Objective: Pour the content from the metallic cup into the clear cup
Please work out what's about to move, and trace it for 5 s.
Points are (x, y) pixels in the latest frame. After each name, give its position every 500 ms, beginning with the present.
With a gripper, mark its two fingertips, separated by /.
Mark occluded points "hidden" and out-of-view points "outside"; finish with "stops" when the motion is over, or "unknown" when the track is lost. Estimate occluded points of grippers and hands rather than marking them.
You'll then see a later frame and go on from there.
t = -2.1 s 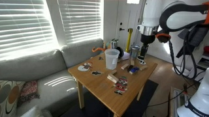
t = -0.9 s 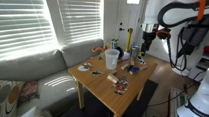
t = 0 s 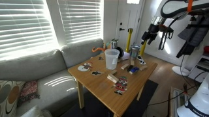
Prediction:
metallic cup: (134, 52) (134, 52) (134, 52) (133, 51) (133, 49) (133, 42) (132, 36) (129, 36) (126, 36) (124, 36) (120, 36)
gripper: (148, 44)/(142, 44) (144, 46)/(137, 45) (141, 48)/(135, 47) (138, 49)/(136, 49) (137, 47)/(137, 47) (138, 38)/(138, 38) (136, 32)/(136, 32) (132, 31)/(131, 32) (131, 32)/(131, 32) (128, 31)/(127, 32) (124, 30)/(123, 30)

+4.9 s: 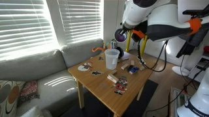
metallic cup: (121, 35) (119, 36) (118, 36) (118, 35) (118, 34) (118, 33) (120, 34) (127, 32) (129, 37) (131, 42) (132, 46)
purple ball: (121, 38) (120, 37) (119, 37) (118, 37) (116, 40) (114, 64) (109, 65) (114, 66) (112, 65) stops
gripper: (124, 30)/(124, 31) (122, 30)/(122, 30) (121, 29)/(121, 30) (121, 28)/(121, 29) (121, 26)/(120, 27) (120, 26)/(120, 26) (123, 27)/(123, 28) (131, 27)/(131, 27) (136, 32)/(136, 33) (136, 38)/(136, 38) (140, 43)/(139, 43)

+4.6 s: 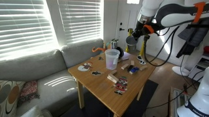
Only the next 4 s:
metallic cup: (132, 43) (132, 47) (133, 51) (131, 52) (131, 52) (133, 53) stops
gripper: (136, 39)/(136, 39) (140, 44)/(140, 44) (138, 47)/(137, 47) (135, 49)/(135, 49) (136, 49)/(136, 49) (138, 49)/(138, 49) (138, 50)/(136, 50) (143, 43)/(136, 42) (148, 32)/(140, 30)

